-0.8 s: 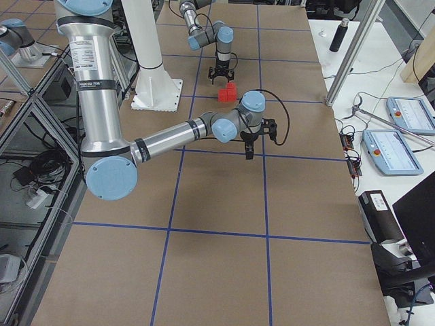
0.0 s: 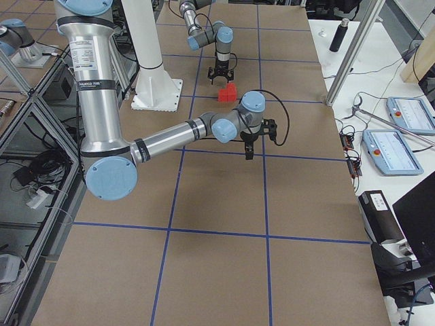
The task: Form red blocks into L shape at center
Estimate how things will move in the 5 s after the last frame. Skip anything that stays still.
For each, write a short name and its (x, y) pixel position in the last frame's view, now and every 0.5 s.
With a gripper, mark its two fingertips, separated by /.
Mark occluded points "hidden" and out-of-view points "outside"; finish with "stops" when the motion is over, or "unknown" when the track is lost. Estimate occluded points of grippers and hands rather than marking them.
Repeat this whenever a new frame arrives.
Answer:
robot's left gripper: (212, 84)/(227, 86) (212, 84)/(226, 86) (212, 84)/(226, 86) (212, 84)/(226, 85) (212, 84)/(226, 85) (209, 74)/(223, 76) (214, 56)/(226, 60) (228, 32)/(236, 38) (244, 11)/(247, 17) outside/(251, 5) outside/(251, 0)
robot's right gripper: (246, 142)/(248, 158) (246, 142)/(248, 158) (246, 142)/(248, 158) (246, 142)/(248, 158) (246, 141)/(248, 158) (246, 142)/(247, 159) (247, 145)/(248, 162) (257, 152)/(256, 170) (259, 173)/(259, 193) (259, 196)/(259, 218) (260, 200)/(262, 222)

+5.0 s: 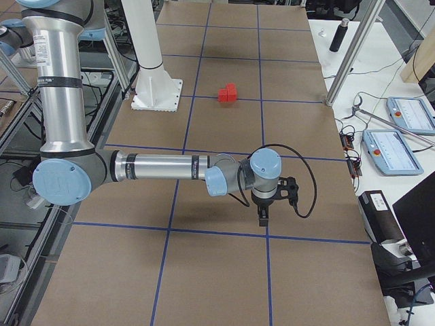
robot's left gripper: outside/(251, 1) outside outside outside stops
robot's right gripper: (260, 200)/(262, 222) (260, 203)/(260, 226) (264, 195)/(265, 218) (259, 195)/(259, 218) (253, 196)/(256, 220) stops

